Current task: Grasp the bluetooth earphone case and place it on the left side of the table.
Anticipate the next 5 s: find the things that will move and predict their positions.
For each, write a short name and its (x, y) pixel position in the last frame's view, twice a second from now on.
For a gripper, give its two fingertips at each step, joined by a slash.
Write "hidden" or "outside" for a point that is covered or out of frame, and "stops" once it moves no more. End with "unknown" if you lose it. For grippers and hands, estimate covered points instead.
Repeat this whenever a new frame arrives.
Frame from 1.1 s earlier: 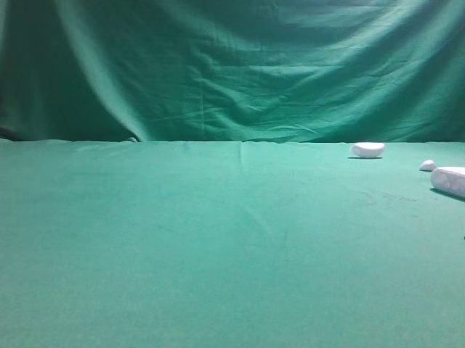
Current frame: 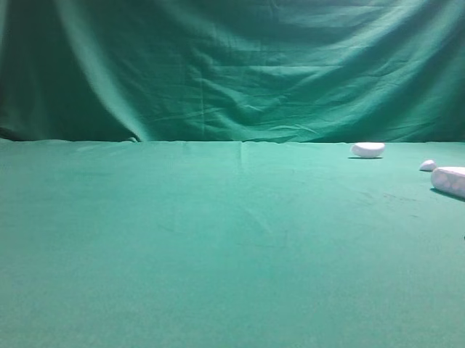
white earphone case: (451, 182) (451, 182) (451, 182) (452, 182) (455, 182) (451, 182) (299, 170) (147, 159) (29, 155) (15, 174) (9, 181)
black robot gripper: outside outside outside outside outside (429, 192)/(459, 189) (275, 181)/(314, 178) (121, 169)/(170, 167) (3, 151)/(58, 150) (1, 114)/(51, 113) (0, 17)/(55, 17)

